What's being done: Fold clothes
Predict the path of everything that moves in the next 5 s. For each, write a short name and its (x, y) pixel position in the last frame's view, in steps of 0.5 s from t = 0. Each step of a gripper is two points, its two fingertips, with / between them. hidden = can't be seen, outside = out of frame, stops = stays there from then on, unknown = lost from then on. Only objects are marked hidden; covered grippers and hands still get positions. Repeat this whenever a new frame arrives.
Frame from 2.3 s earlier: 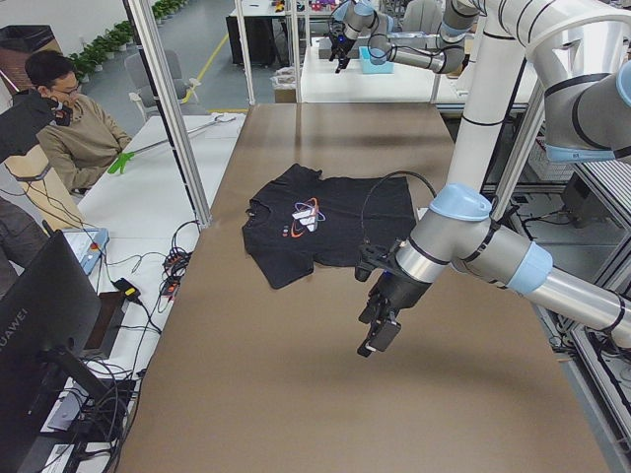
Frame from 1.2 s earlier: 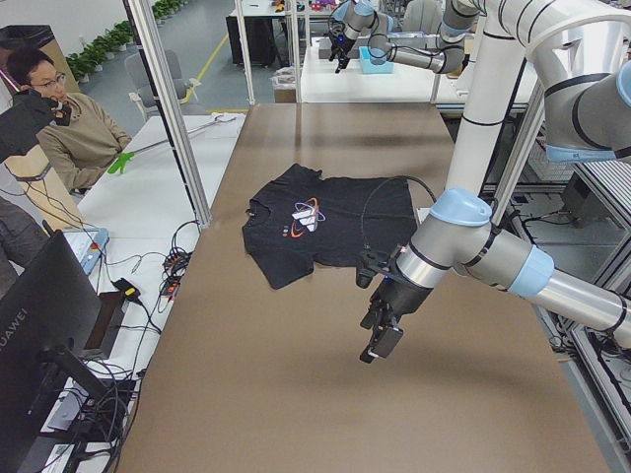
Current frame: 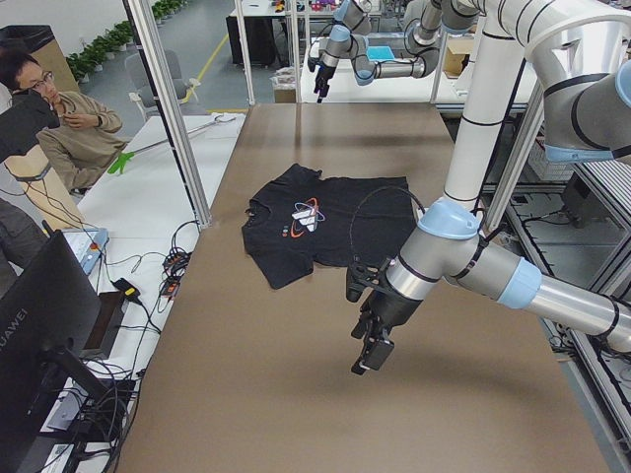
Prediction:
left gripper: (356, 372)/(361, 364) (352, 380)/(357, 371) (349, 378)/(353, 369) (345, 376)/(350, 367) (343, 373)/(348, 365) (340, 370)/(345, 361) stops
right gripper: (318, 103)/(320, 101) (302, 134)/(304, 131) (298, 146)/(300, 143) (293, 159)/(295, 155) (292, 164)/(294, 161) (294, 166)/(295, 163) (296, 163)/(297, 161) (298, 155)/(299, 153) (300, 155)/(301, 153) (302, 166)/(303, 164) (303, 178)/(304, 176)

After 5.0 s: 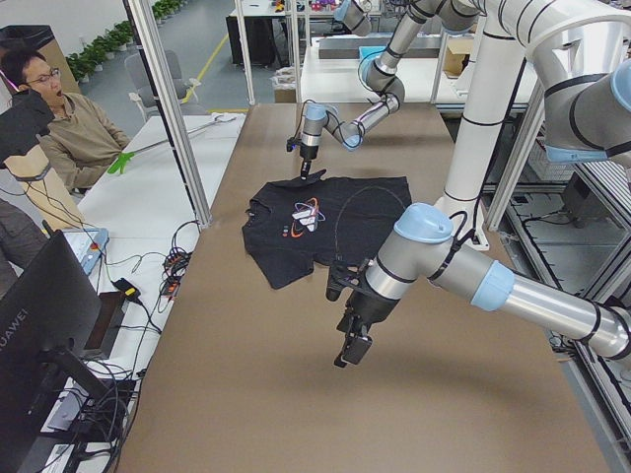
left gripper: (338, 366)/(343, 358) (339, 366)/(344, 358) (337, 364)/(342, 356) (309, 337)/(313, 329) (281, 309)/(284, 302) (269, 296)/(272, 289) (264, 289)/(267, 282) (266, 290)/(268, 283) (267, 291)/(270, 284) (269, 292)/(271, 285) (272, 292)/(273, 288)
right gripper: (303, 179)/(304, 177) (296, 187)/(297, 185) (290, 193)/(291, 191) (297, 189)/(298, 186) (304, 185)/(305, 181) (313, 186)/(314, 182) (323, 190)/(324, 186) (325, 186)/(326, 182) (327, 182)/(328, 179) (328, 178)/(330, 175) (329, 177)/(330, 174)

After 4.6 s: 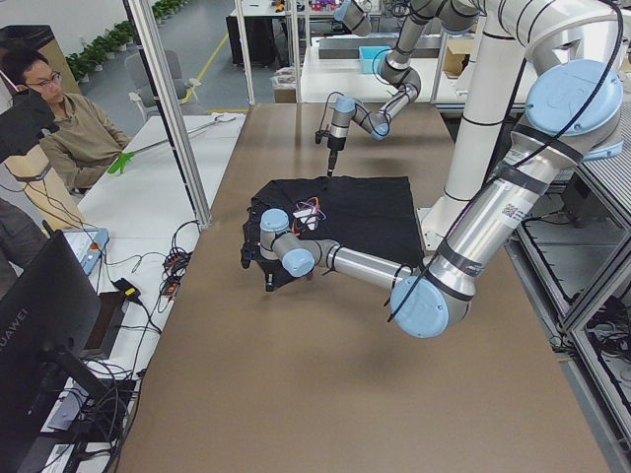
left gripper: (269, 292)/(271, 285) (272, 292)/(273, 288) (274, 284)/(275, 281) (276, 268)/(276, 265) (278, 253)/(278, 250) (285, 239)/(285, 236) (293, 228)/(293, 225) (300, 227)/(300, 224) (307, 226)/(308, 222) (317, 226)/(318, 221) (342, 227)/(342, 222)
right gripper: (328, 177)/(330, 174) (329, 177)/(330, 174) (329, 177)/(330, 174) (329, 177)/(330, 174) (329, 177)/(330, 174) (329, 177)/(330, 174) (329, 177)/(330, 174) (329, 177)/(330, 174) (329, 177)/(330, 174) (332, 177)/(333, 174) (352, 178)/(353, 174)

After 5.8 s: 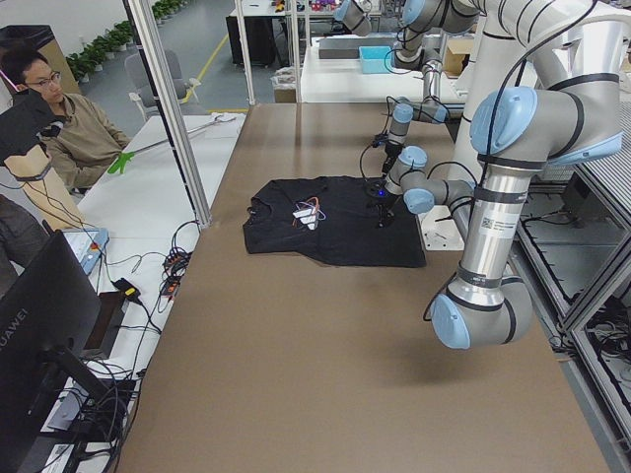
left gripper: (381, 228)/(380, 223) (381, 227)/(380, 222) (381, 227)/(380, 222) (381, 227)/(380, 222) (382, 230)/(381, 225) (389, 238)/(388, 233) (404, 249)/(403, 244) (420, 260)/(418, 255) (430, 269)/(428, 262) stops
right gripper: (384, 178)/(385, 174) (391, 179)/(392, 175) (399, 180)/(400, 176) (406, 180)/(407, 176) (407, 179)/(408, 176) stops

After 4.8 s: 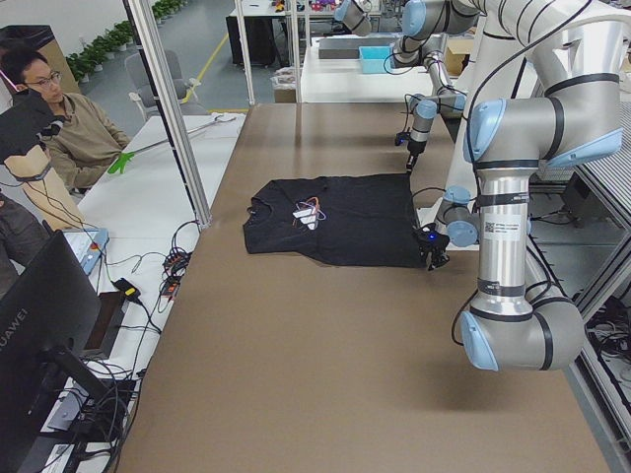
black printed T-shirt: (333, 219) (333, 219) (333, 218) (329, 217) (323, 216) (316, 216) (309, 215) (301, 215) (298, 216) stops
left gripper: (431, 271)/(429, 264) (428, 268)/(427, 264) (426, 260)/(426, 257) (410, 248)/(410, 245) (386, 234)/(386, 232) (359, 225)/(359, 222) (323, 229)/(323, 226) (287, 234)/(287, 231) (271, 244)/(272, 240) (260, 256)/(261, 251) (257, 259)/(258, 253)
right gripper: (408, 174)/(409, 172) (408, 174)/(409, 172) (408, 172)/(409, 170) (398, 165)/(399, 163) (383, 155)/(384, 153) (365, 147)/(366, 145) (334, 150)/(335, 148) (303, 153)/(304, 151) (288, 158)/(289, 155) (276, 164)/(278, 160) (287, 168)/(289, 164)

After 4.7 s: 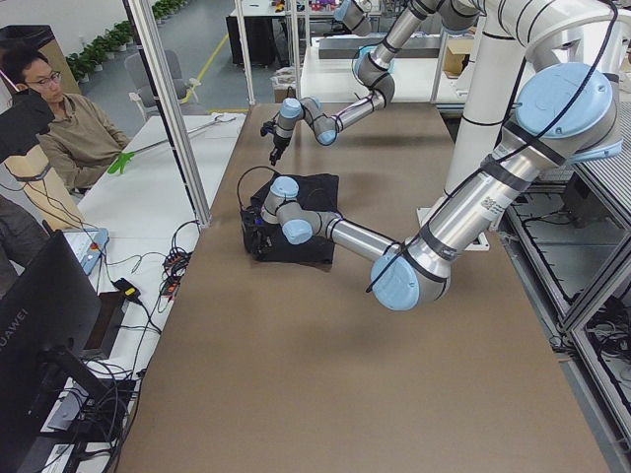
black printed T-shirt: (294, 219) (294, 219) (294, 219) (294, 219) (294, 218) (298, 216) (320, 209) (341, 202) (348, 202) (354, 203) (358, 203)
left gripper: (256, 260)/(257, 254) (258, 259)/(259, 253) (259, 257)/(260, 251) (262, 253)/(263, 247) (267, 248)/(268, 242) (271, 244)/(272, 238) (274, 242)/(274, 236) (278, 240)/(278, 234) (302, 244)/(302, 238) (327, 248)/(325, 242) (341, 250)/(339, 244)
right gripper: (272, 166)/(274, 162) (295, 170)/(297, 166) (317, 174)/(319, 170) (329, 175)/(331, 172) (333, 175)/(334, 173) (342, 174)/(343, 172) (373, 167)/(374, 165) (402, 160)/(403, 158) (395, 160)/(397, 158) (388, 160)/(390, 158) (384, 160)/(386, 158)

